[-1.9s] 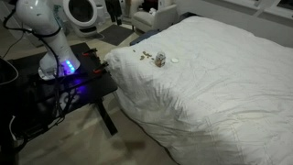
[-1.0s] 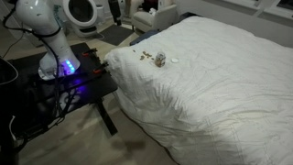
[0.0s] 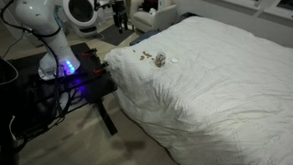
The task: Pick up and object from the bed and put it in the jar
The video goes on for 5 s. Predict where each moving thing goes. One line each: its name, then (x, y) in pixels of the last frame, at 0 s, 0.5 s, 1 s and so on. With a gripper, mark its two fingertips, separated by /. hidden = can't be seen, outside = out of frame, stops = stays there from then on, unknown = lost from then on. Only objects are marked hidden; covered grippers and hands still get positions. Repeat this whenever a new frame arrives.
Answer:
gripper: (122, 33)/(127, 30) (123, 36)/(129, 32) (124, 38)/(131, 34) (127, 39)/(134, 33) (131, 42)/(138, 36) (138, 46)/(143, 40) (141, 51)/(145, 45) (143, 51)/(146, 45) (142, 51)/(144, 45) (141, 53)/(143, 47) (142, 55)/(144, 49)

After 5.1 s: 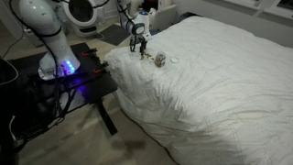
gripper: (143, 55)/(145, 49) (144, 53)/(146, 47) (142, 52)/(144, 47) (138, 55)/(140, 50) (138, 58)/(140, 53) (139, 58)/(141, 54) (139, 61)/(140, 56) (140, 62)/(142, 58) (140, 63)/(142, 58) stops

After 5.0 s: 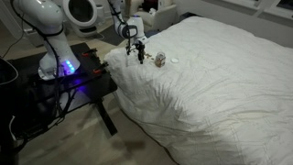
small brown nut: hidden hidden hidden hidden hidden hidden hidden (146, 57) (152, 51) (155, 46) (157, 44)
gripper: (142, 63)/(143, 59) (142, 62)/(143, 58) (142, 61)/(143, 59) (142, 61)/(143, 59) (143, 61)/(143, 60) (144, 61)/(144, 60) (144, 60)/(144, 60) (147, 59)/(147, 59) (152, 53)/(152, 53) (157, 46)/(157, 46) (159, 45)/(159, 45)

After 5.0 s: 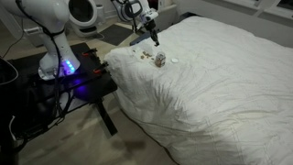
small brown nut: (157, 44) (156, 48) (157, 50) (159, 50) (161, 50) (162, 50) (164, 50) (164, 51) (161, 59) stops
gripper: (159, 45)/(159, 45) (157, 49)/(157, 49) (157, 51)/(157, 51) (159, 52)/(159, 52) (162, 51)/(162, 51) (164, 50)/(164, 50) (165, 51)/(165, 50) (165, 51)/(165, 51) (165, 51)/(166, 47) (169, 45)/(170, 41) (171, 36)/(173, 31)

